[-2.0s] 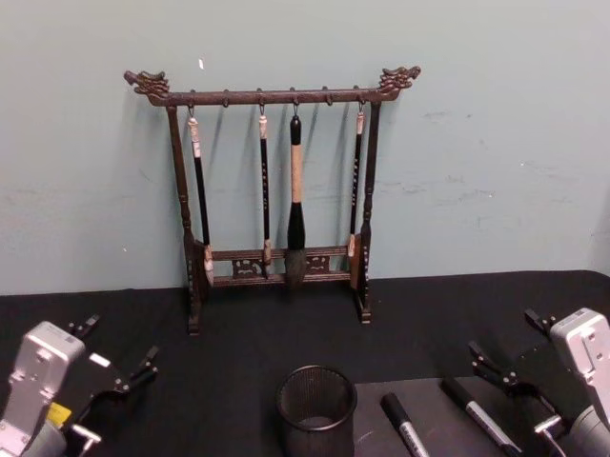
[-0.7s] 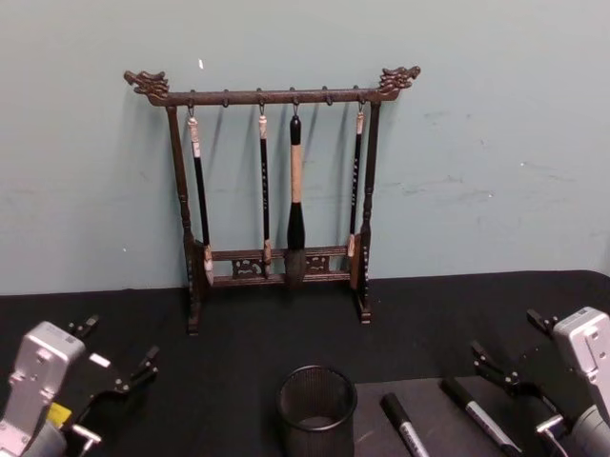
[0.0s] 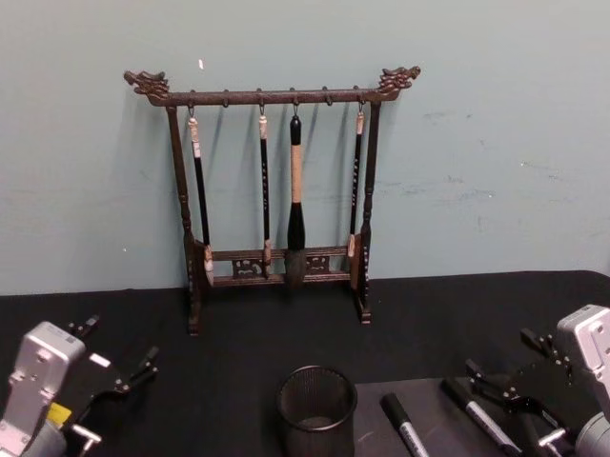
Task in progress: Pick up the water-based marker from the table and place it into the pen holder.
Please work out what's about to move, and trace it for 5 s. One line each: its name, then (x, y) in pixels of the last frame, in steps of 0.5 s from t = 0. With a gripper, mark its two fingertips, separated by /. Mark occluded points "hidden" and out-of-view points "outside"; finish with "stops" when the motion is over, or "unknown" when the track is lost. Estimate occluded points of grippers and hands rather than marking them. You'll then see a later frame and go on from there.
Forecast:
right gripper: (469, 362)/(523, 331) (461, 380)/(516, 350) (452, 393)/(507, 363) (448, 403)/(500, 374) (446, 410)/(496, 382) (444, 414)/(495, 387) (443, 416)/(493, 390) (444, 415)/(492, 390) (447, 413)/(488, 392) (459, 405)/(478, 397) (465, 401)/(477, 395)

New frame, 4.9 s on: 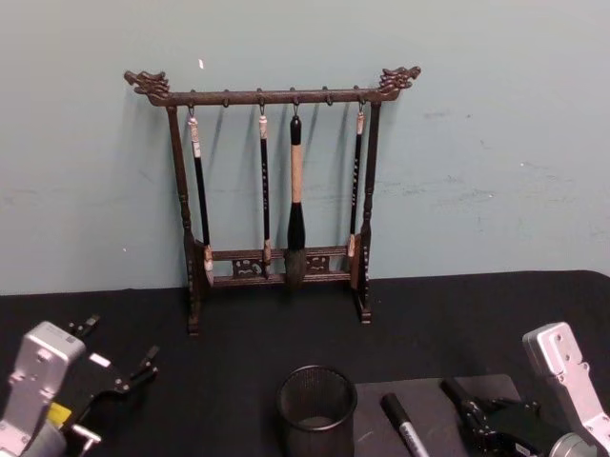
black-capped marker with white label: (480, 417) (484, 409) (474, 360) (428, 328) (374, 316) (330, 323) (308, 336) (297, 347) (298, 350) (302, 376) (307, 403)
right gripper: (464, 403)/(476, 397) (470, 392)/(480, 387) (459, 348)/(471, 339) (413, 318)/(425, 307) (359, 308)/(371, 296) (316, 316)/(328, 303) (295, 329)/(306, 314) (285, 339)/(296, 324) (285, 342)/(296, 328) (282, 342)/(297, 326) (274, 347)/(301, 321)

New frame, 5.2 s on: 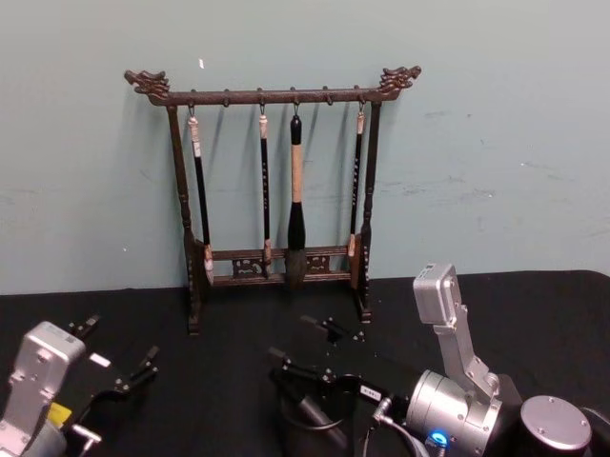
right gripper: (271, 350)/(303, 318) (273, 350)/(312, 311) (329, 333)/(376, 297) (377, 329)/(430, 296) (386, 376)/(439, 346) (382, 410)/(433, 379) (377, 430)/(428, 397) (375, 432)/(426, 402) (374, 434)/(425, 404) (373, 434)/(424, 405) (378, 433)/(420, 407)

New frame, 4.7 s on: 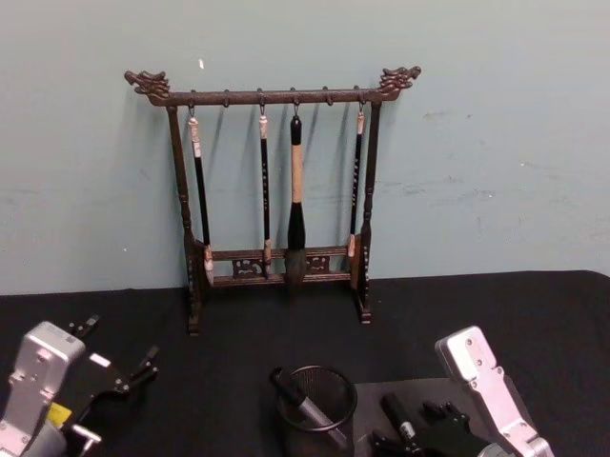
black-capped marker with white label: (411, 436) (411, 436) (409, 437) (408, 437) (408, 437) (416, 423) (428, 369) (385, 327) (337, 316) (306, 329) (299, 336)
right gripper: (373, 434)/(424, 405) (381, 431)/(417, 409) (390, 426)/(410, 414) (394, 424)/(407, 416) (394, 424)/(407, 416) (401, 408)/(414, 399) (414, 355)/(427, 346) (371, 314)/(384, 303) (323, 303)/(336, 291) (292, 318)/(305, 305) (284, 325)/(297, 312)

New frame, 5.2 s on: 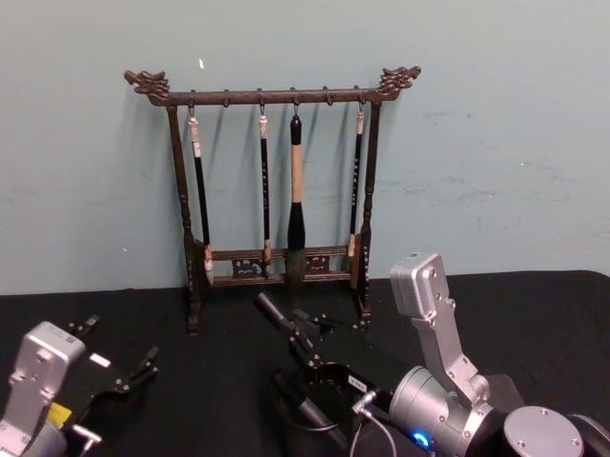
black-capped marker with white label: (298, 336) (301, 353) (310, 419) stops
right gripper: (284, 326)/(296, 312) (280, 327)/(299, 309) (271, 329)/(315, 298) (309, 317)/(362, 285) (390, 325)/(445, 302) (402, 346)/(457, 323) stops

